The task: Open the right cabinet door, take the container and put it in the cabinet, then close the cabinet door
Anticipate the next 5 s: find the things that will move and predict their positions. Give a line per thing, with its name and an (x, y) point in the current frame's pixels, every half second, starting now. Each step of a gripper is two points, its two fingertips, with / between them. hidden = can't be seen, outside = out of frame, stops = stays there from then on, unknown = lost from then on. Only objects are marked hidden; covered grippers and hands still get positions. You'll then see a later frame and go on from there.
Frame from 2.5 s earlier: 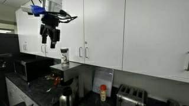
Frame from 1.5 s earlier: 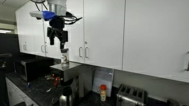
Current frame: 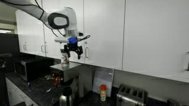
white cabinet door with lock and handle: (104, 33) (104, 33) (104, 33) (104, 33) (104, 33) (104, 33) (104, 33) (104, 33) (102, 34) (101, 34) (99, 35)
gripper: (79, 59)/(70, 58) (80, 56)/(71, 55) (83, 53)/(74, 54) (88, 52)/(79, 52) (89, 52)/(81, 53) (89, 53)/(81, 54) (87, 54)/(84, 54) (87, 54)/(85, 54) (84, 54)/(84, 54) (81, 55)/(80, 55) (79, 57)/(78, 57)

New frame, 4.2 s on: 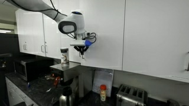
white cabinet door with lock and handle: (102, 34) (100, 34) (98, 35) (97, 36) stops
gripper: (83, 55)/(82, 55) (80, 56)/(79, 56) (78, 57)/(77, 57) (77, 59)/(76, 59) (77, 58)/(72, 58) (65, 50)/(53, 48) (56, 46)/(41, 43) (49, 40)/(35, 38) (47, 42)/(34, 41) (56, 49)/(45, 49) (64, 53)/(55, 53)

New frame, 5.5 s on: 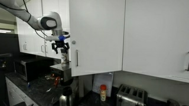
gripper: (67, 53)/(58, 54) (66, 54)/(58, 54) (66, 55)/(58, 56) (67, 56)/(58, 56) (67, 55)/(58, 56) (66, 54)/(57, 55) (67, 54)/(59, 55) (68, 56)/(59, 57) (68, 56)/(61, 57) (67, 56)/(63, 57) (70, 57)/(65, 57)

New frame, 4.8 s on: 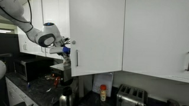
white container with dark lid: (67, 57) (68, 57) (66, 54) (65, 53) (69, 52) (72, 51) hidden hidden hidden hidden hidden
gripper: (68, 56)/(64, 57) (71, 57)/(67, 58) (69, 55)/(65, 56) (65, 54)/(61, 55) (65, 53)/(62, 54) (74, 50)/(72, 51) (80, 50)/(78, 51) (84, 49)/(83, 50) (88, 48)/(86, 49) (90, 48)/(88, 49) (92, 47)/(90, 48)

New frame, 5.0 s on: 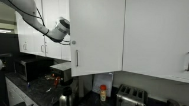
gripper: (92, 47)/(90, 48) (94, 47)/(92, 48) (95, 48)/(92, 48) (95, 49)/(92, 49) (95, 49)/(92, 49) (96, 47)/(93, 47) (97, 46)/(93, 46) (97, 47)/(94, 47) (97, 48)/(93, 48) stops

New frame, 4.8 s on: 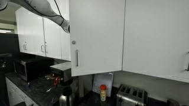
gripper: (96, 49)/(92, 49) (97, 49)/(93, 49) (98, 49)/(94, 49) (99, 48)/(94, 49) (99, 47)/(92, 47) (96, 47)/(89, 47) (92, 46)/(85, 46) (88, 47)/(80, 47) (81, 49)/(73, 49) (73, 51)/(65, 51) (65, 53)/(57, 53)

